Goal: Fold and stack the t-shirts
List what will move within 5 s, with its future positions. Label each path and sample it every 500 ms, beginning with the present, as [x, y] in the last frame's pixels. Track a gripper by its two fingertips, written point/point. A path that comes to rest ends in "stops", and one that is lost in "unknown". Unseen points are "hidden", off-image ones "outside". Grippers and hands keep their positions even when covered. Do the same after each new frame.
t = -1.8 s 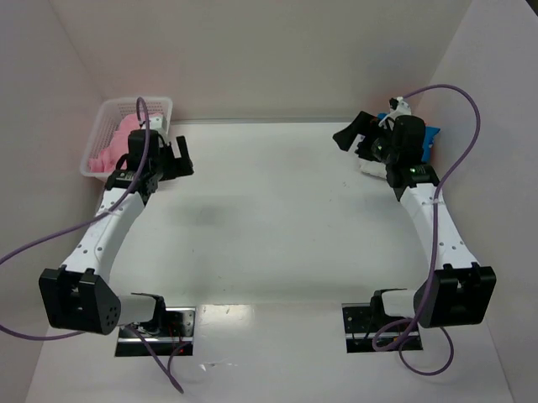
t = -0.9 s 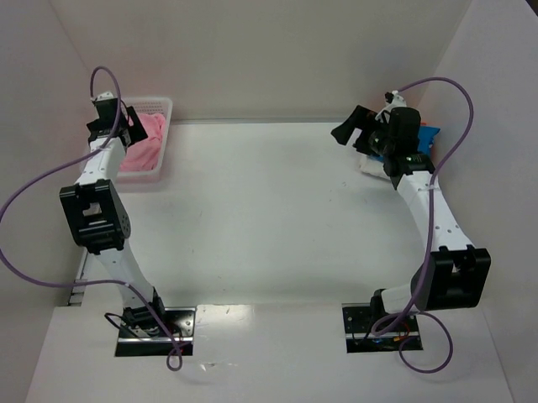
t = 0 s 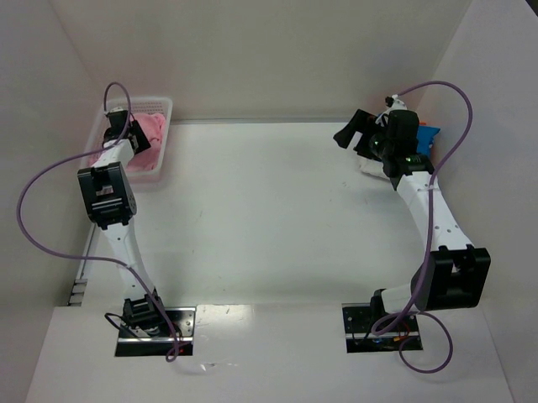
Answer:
pink t-shirt: [131, 145] [132, 145] [154, 107] [185, 114] [215, 163] [246, 212] [256, 221] [256, 221] [257, 221] [258, 217] [239, 176]
robot's left gripper: [127, 153]/[143, 146] [135, 150]/[135, 150] [137, 57]/[137, 57] [245, 98]/[245, 98] [244, 176]/[244, 176] [260, 195]/[275, 203] [222, 193]/[249, 199] [216, 210]/[240, 210] [240, 213]/[249, 213] [242, 200]/[242, 200] [209, 105]/[209, 105]
robot's right gripper: [335, 136]/[358, 145] [336, 136]/[359, 144] [344, 129]/[368, 137] [350, 138]/[376, 144] [343, 157]/[367, 163] [339, 163]/[362, 169] [317, 181]/[339, 184] [286, 198]/[308, 200] [288, 194]/[311, 196] [290, 192]/[314, 194] [281, 178]/[302, 178]

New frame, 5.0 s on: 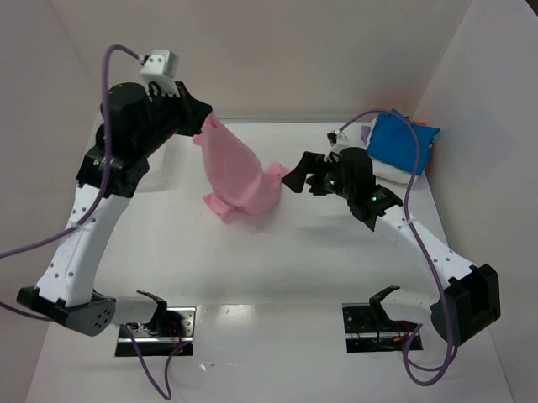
pink t-shirt: [240, 175] [229, 192] [219, 209] [220, 212] [220, 213] [237, 179] [272, 141] [297, 173] [322, 205] [314, 211] [314, 212]
robot's left gripper: [212, 107]/[212, 107] [180, 132]/[180, 132] [169, 170]/[169, 170] [166, 180]/[166, 180] [166, 182]/[166, 182] [161, 174]/[161, 174] [148, 133]/[148, 133] [182, 146]/[182, 146] [200, 198]/[225, 200] [261, 187]/[281, 194] [299, 167]/[316, 173]
robot's right gripper: [282, 179]/[304, 180] [263, 171]/[283, 168] [256, 175]/[278, 176] [253, 172]/[273, 174] [259, 178]/[270, 179] [275, 149]/[275, 149] [391, 29]/[391, 29] [377, 66]/[377, 66] [361, 139]/[361, 139] [362, 176]/[362, 176] [365, 187]/[365, 187]

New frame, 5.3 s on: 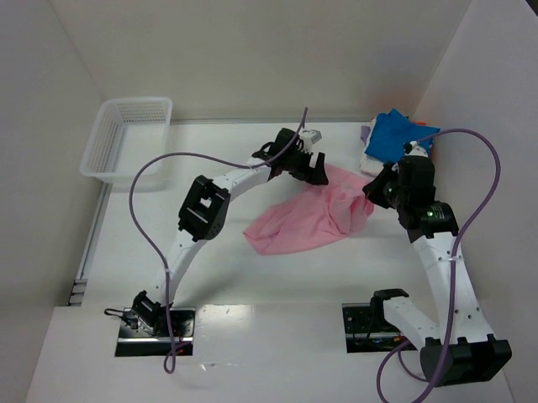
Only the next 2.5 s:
pink t-shirt: [314, 212] [314, 212] [315, 206] [304, 140] [287, 132] [272, 167]
robot's left gripper: [312, 176]/[328, 183] [329, 173]/[332, 173] [305, 147]/[305, 147] [236, 77]/[236, 77] [169, 86]/[169, 86] [159, 104]/[159, 104]
robot's right gripper: [365, 188]/[365, 188] [365, 190]/[365, 190] [373, 180]/[373, 180] [399, 99]/[399, 99] [403, 40]/[403, 40] [374, 96]/[374, 96]

